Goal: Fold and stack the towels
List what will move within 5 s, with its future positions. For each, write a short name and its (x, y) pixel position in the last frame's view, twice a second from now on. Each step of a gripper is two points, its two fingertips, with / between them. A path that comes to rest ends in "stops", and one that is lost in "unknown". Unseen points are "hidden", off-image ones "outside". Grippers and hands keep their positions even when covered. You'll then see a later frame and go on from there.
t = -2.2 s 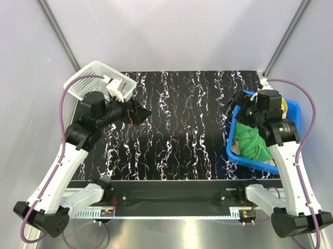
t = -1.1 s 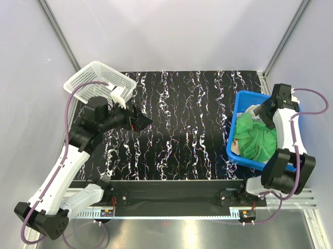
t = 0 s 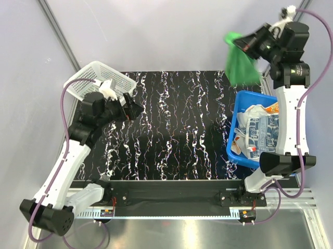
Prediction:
green towel: (240, 62) (175, 124) (179, 140) (181, 141) (182, 142) (187, 142) (190, 142) (187, 142) (185, 143) (181, 140) (176, 126)
robot's left gripper: (128, 110)/(143, 108) (118, 115)/(135, 113) (135, 127)/(146, 125) (149, 145)/(159, 142) (152, 145)/(162, 142) (155, 143)/(165, 140) (163, 142)/(163, 142) (150, 138)/(150, 138) (149, 140)/(149, 140) (150, 141)/(150, 141) (147, 139)/(147, 139)
robot's right gripper: (235, 41)/(235, 41) (193, 126)/(194, 126) (191, 119)/(194, 120) (172, 140)/(176, 138) (179, 143)/(179, 143) (197, 122)/(197, 122) (200, 124)/(204, 125) (169, 140)/(173, 137) (160, 141)/(162, 137) (159, 146)/(162, 142) (164, 136)/(164, 136)

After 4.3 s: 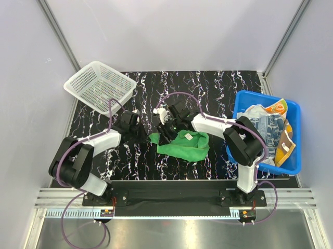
green towel: (183, 144) (177, 131) (172, 117) (171, 118) (174, 118) (170, 108) (169, 88) (175, 120) (172, 122) (176, 109) (176, 106)
robot's left gripper: (150, 140)/(150, 140) (150, 141)/(150, 141) (135, 112)/(135, 112) (131, 106)/(131, 106) (126, 94)/(126, 94) (127, 65)/(127, 65) (116, 64)/(116, 64) (128, 83)/(128, 83) (136, 67)/(136, 67) (152, 69)/(152, 69) (160, 64)/(160, 64)
robot's right gripper: (159, 145)/(162, 141) (161, 144)/(161, 144) (188, 99)/(188, 99) (205, 102)/(205, 102) (214, 94)/(214, 94) (203, 61)/(203, 61) (208, 62)/(208, 62) (222, 95)/(222, 95) (213, 72)/(213, 72) (210, 74)/(210, 74) (209, 71)/(209, 71)

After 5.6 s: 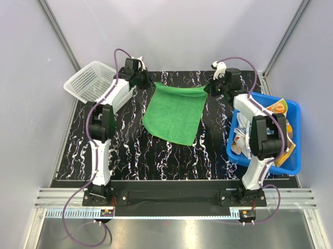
robot's left gripper: (155, 86)/(155, 86) (148, 116)/(150, 115) (141, 121)/(148, 119) (147, 133)/(153, 131) (144, 131)/(151, 128) (156, 118)/(163, 115) (140, 120)/(149, 118) (142, 130)/(150, 127) (139, 129)/(149, 126) (139, 122)/(148, 120) (143, 124)/(152, 123)
robot's right gripper: (205, 89)/(205, 89) (198, 116)/(199, 115) (186, 122)/(189, 121) (191, 138)/(191, 138) (199, 141)/(199, 141) (197, 137)/(197, 137) (193, 135)/(193, 135) (190, 143)/(190, 143) (201, 149)/(201, 149) (187, 139)/(187, 139) (193, 141)/(193, 141)

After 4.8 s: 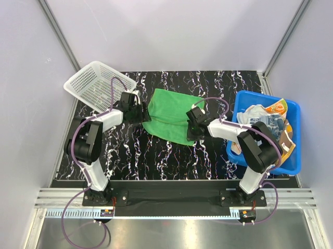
green towel: (174, 116) (177, 120) (178, 121) (178, 121) (178, 121) (177, 122) (175, 125) (173, 128) stops
robot's left gripper: (141, 122)/(151, 120) (145, 126)/(155, 126) (152, 132)/(160, 132) (148, 131)/(158, 130) (143, 137)/(152, 136) (148, 138)/(148, 138) (143, 152)/(148, 151) (140, 122)/(148, 120) (146, 128)/(154, 126) (148, 131)/(155, 129) (146, 134)/(153, 133)
robot's right gripper: (189, 140)/(189, 140) (197, 143)/(197, 143) (198, 143)/(198, 143) (198, 143)/(198, 143) (200, 145)/(200, 145) (203, 150)/(203, 150) (205, 149)/(207, 150) (195, 117)/(201, 117) (193, 120)/(197, 119) (193, 121)/(196, 121) (193, 124)/(196, 123)

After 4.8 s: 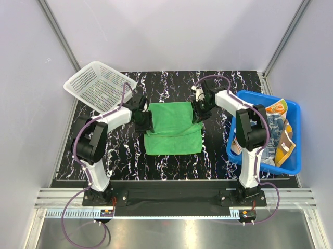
green towel: (173, 129) (173, 129) (173, 129) (173, 129) (173, 129) (173, 129) (172, 131) (172, 133) (172, 136) stops
robot's left gripper: (146, 133)/(154, 132) (147, 134)/(153, 132) (146, 133)/(151, 133) (148, 134)/(148, 134) (146, 131)/(146, 131) (147, 128)/(147, 128) (145, 139)/(145, 139) (146, 140)/(146, 140) (147, 154)/(147, 154) (144, 157)/(151, 155) (144, 155)/(148, 154)
robot's right gripper: (193, 123)/(196, 122) (194, 125)/(195, 124) (195, 125)/(195, 125) (195, 125)/(195, 125) (197, 115)/(197, 115) (199, 118)/(199, 118) (200, 127)/(200, 127) (200, 126)/(200, 126) (203, 141)/(203, 141) (205, 146)/(208, 147) (204, 148)/(208, 148)

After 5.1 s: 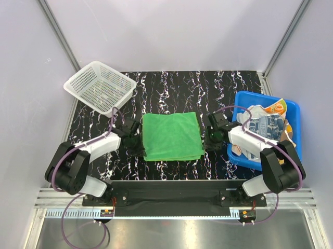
robot's left gripper: (144, 155)/(145, 155) (139, 154)/(144, 152) (140, 152)/(146, 151) (143, 153)/(143, 153) (142, 153)/(142, 153) (142, 153)/(142, 153) (141, 152)/(141, 152) (141, 151)/(141, 151) (141, 151)/(141, 151) (137, 150)/(137, 150) (140, 146)/(146, 145)
robot's right gripper: (203, 148)/(207, 149) (198, 152)/(202, 153) (199, 153)/(203, 154) (201, 154)/(201, 154) (195, 148)/(195, 148) (197, 154)/(200, 155) (198, 155)/(202, 156) (198, 153)/(198, 153) (193, 154)/(193, 154) (194, 159)/(194, 159) (196, 159)/(196, 159)

